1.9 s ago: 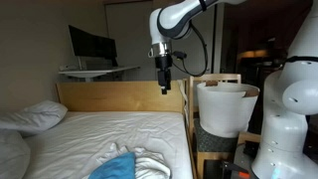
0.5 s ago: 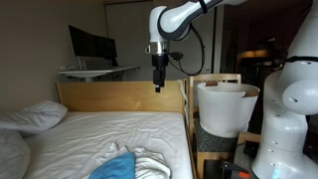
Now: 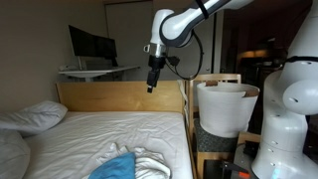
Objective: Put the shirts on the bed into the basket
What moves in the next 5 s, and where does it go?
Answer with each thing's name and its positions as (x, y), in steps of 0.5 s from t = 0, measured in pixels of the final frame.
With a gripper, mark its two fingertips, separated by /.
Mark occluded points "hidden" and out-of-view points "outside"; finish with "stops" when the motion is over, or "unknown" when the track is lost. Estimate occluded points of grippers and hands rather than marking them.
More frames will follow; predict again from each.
gripper: (154, 87)/(150, 92) (154, 89)/(153, 95) (154, 90)/(153, 95) (153, 92)/(152, 96) (157, 97)/(161, 101) (158, 101)/(164, 104) (158, 101)/(164, 104) (158, 101)/(164, 104) (158, 102)/(163, 106) (139, 112)/(143, 120) (126, 120)/(130, 130)

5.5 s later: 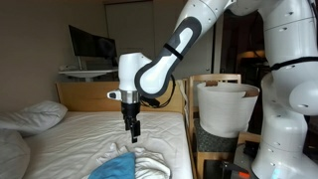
blue shirt: (114, 169) (114, 169) (114, 169) (114, 169) (114, 170) (113, 171) (109, 172) (106, 170) (105, 156) (104, 143) (108, 126)
cream shirt: (145, 170) (145, 170) (145, 170) (145, 170) (145, 171) (144, 171) (142, 171) (140, 169) (134, 162) (128, 155) (126, 143)
white shirt: (130, 161) (130, 161) (130, 161) (130, 161) (130, 161) (131, 163) (133, 165) (134, 168) (133, 168) (131, 168) (132, 163)
gripper: (128, 130)/(134, 141) (122, 151)/(130, 166) (119, 177)/outside outside outside outside outside (115, 171)/(118, 175) outside (116, 149)/(119, 151) (115, 117)/(117, 118)

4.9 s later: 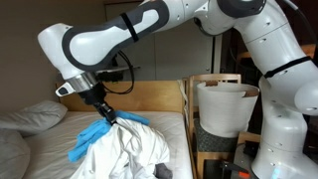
blue shirt: (103, 133) (120, 104) (137, 76) (150, 67) (164, 59) (174, 50) (175, 36) (194, 28) (215, 27) (228, 29) (231, 30)
cream shirt: (124, 150) (132, 123) (139, 95) (151, 87) (162, 79) (169, 69) (166, 52) (183, 43) (201, 39) (213, 36) (216, 36)
white shirt: (130, 168) (137, 150) (144, 132) (154, 126) (164, 119) (170, 109) (167, 88) (183, 76) (198, 68) (204, 65) (205, 65)
gripper: (113, 124)/(116, 126) (119, 95)/(120, 96) (133, 71)/(134, 72) (159, 56)/(158, 57) (169, 47)/(168, 47) (166, 48)/(166, 47) (165, 29)/(164, 29) (186, 21)/(184, 22) (206, 18)/(204, 19) (221, 14)/(219, 15) (222, 15)/(220, 15)

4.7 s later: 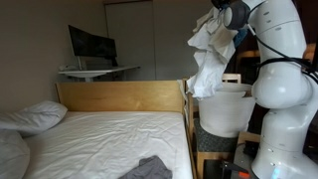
blue shirt: (233, 30) (229, 31) (228, 35) (234, 38) (236, 40) (239, 41) (241, 43) (240, 48) (239, 52) (240, 55) (241, 57)
cream shirt: (217, 36) (215, 37) (215, 40) (220, 40) (221, 42) (223, 44) (224, 47) (224, 53) (224, 58) (225, 62) (227, 65)
white shirt: (206, 65) (205, 66) (206, 68) (208, 70) (211, 72) (213, 74) (215, 77) (215, 80) (216, 83) (215, 85) (215, 87)
gripper: (225, 14)/(222, 15) (222, 15)/(219, 16) (222, 21)/(219, 21) (231, 19)/(228, 20) (239, 20)/(236, 20) (241, 20)/(238, 21) (242, 24)/(239, 25) (245, 27)/(242, 28) (236, 35)/(233, 36) (241, 41)/(238, 42) (239, 43)/(236, 45)

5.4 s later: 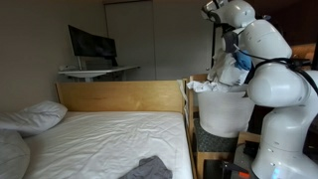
blue shirt: (241, 59) (241, 66) (240, 71) (232, 86) stops
cream shirt: (228, 68) (230, 76) (229, 81) (229, 97) stops
white shirt: (215, 88) (216, 92) (216, 93) stops
gripper: (237, 43)/(234, 44) (236, 52)/(233, 53) (237, 53)/(234, 55) (241, 45)/(235, 49) (243, 38)/(236, 45) (236, 33)/(229, 41) (235, 35)/(229, 42) (225, 44)/(220, 49) (218, 42)/(218, 45) (218, 36)/(221, 37) (215, 39)/(218, 40)

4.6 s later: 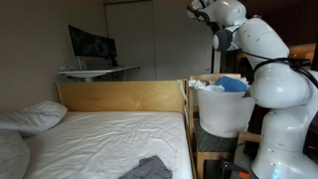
gripper: (218, 36)/(221, 37) (212, 41)/(215, 42) (199, 41)/(205, 39) (196, 33)/(205, 28) (196, 35)/(205, 30) (187, 36)/(197, 30) (183, 32)/(195, 22) (179, 26)/(192, 15) (177, 31)/(190, 20) (172, 37)/(185, 26) (168, 35)/(181, 22)

